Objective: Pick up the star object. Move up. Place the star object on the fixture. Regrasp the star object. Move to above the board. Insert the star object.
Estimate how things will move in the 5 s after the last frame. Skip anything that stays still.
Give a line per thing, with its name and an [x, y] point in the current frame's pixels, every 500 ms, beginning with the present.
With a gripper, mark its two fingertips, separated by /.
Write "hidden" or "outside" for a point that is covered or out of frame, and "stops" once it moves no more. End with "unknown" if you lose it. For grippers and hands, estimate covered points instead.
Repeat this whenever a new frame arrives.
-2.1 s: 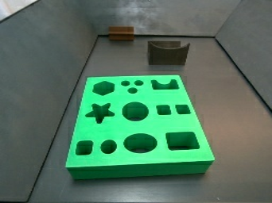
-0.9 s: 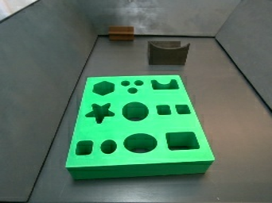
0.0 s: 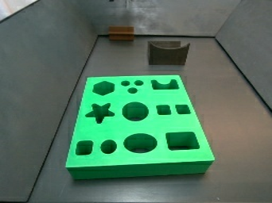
gripper: [129, 8]/[113, 2] [127, 13]/[116, 6] [120, 21]/[111, 14] [117, 24]/[112, 16] [117, 34]/[114, 25] [122, 38]/[119, 28] [121, 47]/[119, 37] [121, 49]/[117, 39] [123, 48]/[115, 39] [125, 46]/[115, 38] [122, 45]/[118, 41]

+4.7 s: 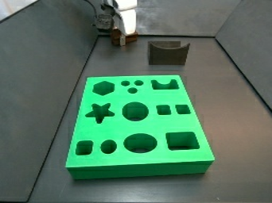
brown star peg: [125, 36] [125, 36] [125, 34] [125, 24] [124, 13] [124, 3] [125, 0] [134, 1] [145, 3] [157, 2] [168, 1]
gripper: [122, 44]/[118, 40] [121, 44]/[117, 40] [122, 44]/[118, 41] [122, 34]/[118, 31] [123, 21]/[118, 18] [122, 6]/[117, 3] outside [140, 5]/[129, 4] [153, 9]/[140, 9] [165, 7]/[151, 8] [177, 5]/[164, 7]

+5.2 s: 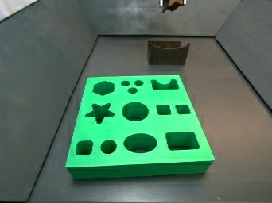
brown star peg: [171, 2] [170, 3] [169, 23] [169, 40] stops
gripper: [180, 6]/[167, 7] [180, 6]/[167, 6] [177, 28]/[165, 28] [176, 46]/[165, 45] [176, 46]/[165, 46] [186, 36]/[160, 35] [191, 14]/[162, 14] [196, 1]/outside [196, 2]/outside [194, 2]/outside [192, 0]/outside

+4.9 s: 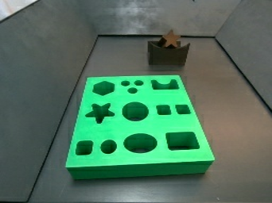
brown star peg: [169, 42] [169, 42] [169, 42] [169, 42] [169, 42] [169, 42] hidden hidden [171, 26] hidden hidden
gripper: [192, 1]/outside outside outside outside [183, 15]/[156, 14] [180, 33]/[155, 33] [179, 45]/[155, 46] [174, 45]/[160, 46] [178, 34]/[166, 34] [184, 13]/[171, 13] outside

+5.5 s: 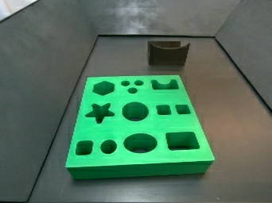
brown star peg: hidden hidden hidden hidden hidden [127, 1] [119, 14] [109, 30] [103, 46] [100, 65] [99, 85]
gripper: outside outside outside outside outside outside [129, 2]/[100, 1] [119, 24]/[91, 24] [116, 39]/[90, 38] [112, 65]/[87, 64] [109, 87]/[88, 85]

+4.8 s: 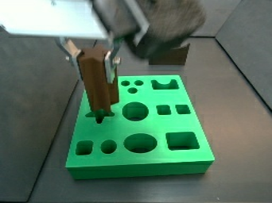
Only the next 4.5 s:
brown star peg: [99, 79] [97, 92] [92, 94] [92, 93] [94, 93] [97, 95] [97, 92] [96, 92] [95, 93] [93, 94]
gripper: [110, 80]/[87, 78] [109, 94]/[89, 91] [97, 96]/[78, 91] [99, 97]/[82, 90] [98, 96]/[81, 89] [101, 97]/[84, 90] [103, 92]/[86, 85] [98, 94]/[81, 87] [100, 95]/[83, 88] [98, 97]/[81, 90]

